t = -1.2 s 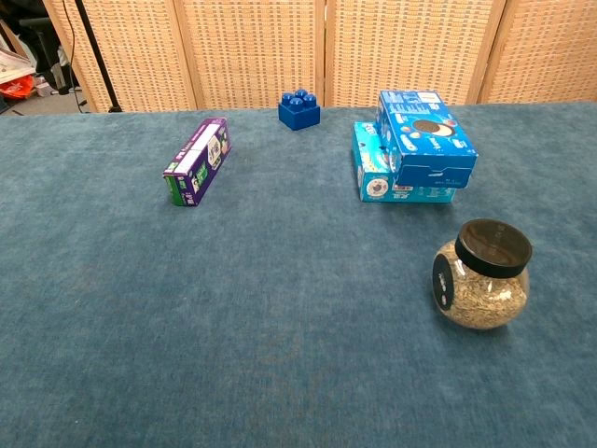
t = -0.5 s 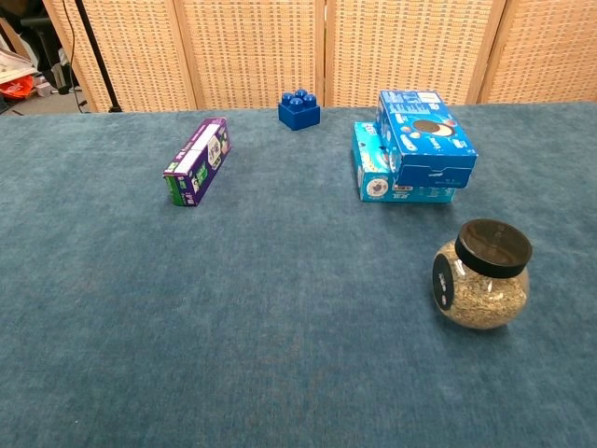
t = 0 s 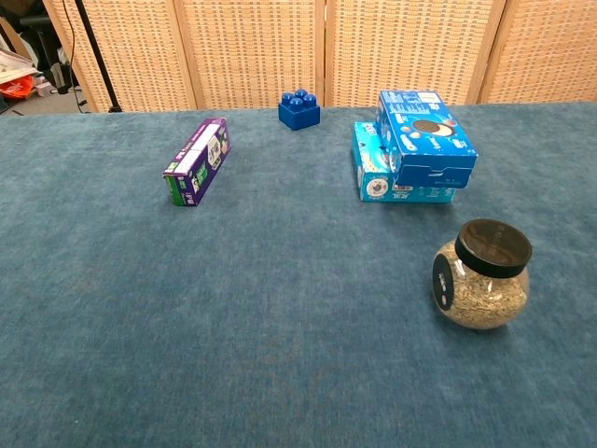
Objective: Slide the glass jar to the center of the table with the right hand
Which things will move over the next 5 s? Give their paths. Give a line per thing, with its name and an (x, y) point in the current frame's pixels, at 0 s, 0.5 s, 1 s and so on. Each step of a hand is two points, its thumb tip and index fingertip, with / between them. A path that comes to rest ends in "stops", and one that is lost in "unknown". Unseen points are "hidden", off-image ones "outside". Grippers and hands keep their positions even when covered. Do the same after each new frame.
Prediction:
glass jar with black lid: (481, 275) (481, 275) (481, 275) (465, 270) (414, 256) (362, 237) (325, 216) (294, 197) (278, 186) stops
right robot hand: outside outside (595, 303)/(550, 290) (595, 295)/(513, 285) (540, 279)/(443, 273) (450, 261)/(372, 260) (377, 237)/(318, 238) (321, 215)/(276, 215) (294, 205)/(253, 204) (368, 176)/(326, 133) (508, 132)/(469, 1)

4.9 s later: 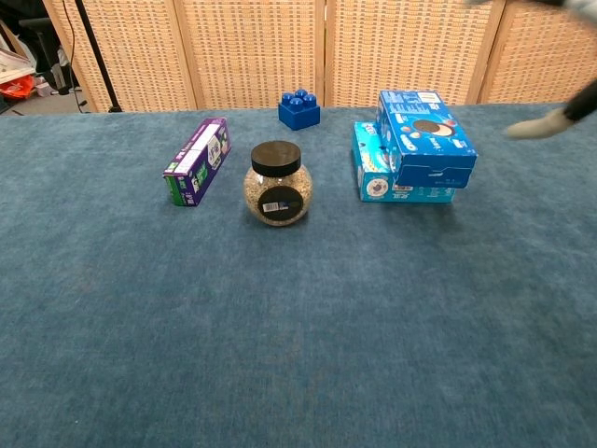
glass jar with black lid: (278, 184) (278, 184) (278, 184) (278, 184) (279, 184) (288, 170) (291, 158) (296, 152) stops
left robot hand: outside outside (194, 152)/(241, 30) (264, 191)/(298, 90) (269, 206)/(296, 111) (290, 191)/(311, 103) (282, 175)/(301, 91) (283, 168)/(300, 84) (252, 134)/(267, 44) (222, 104)/(233, 1) outside

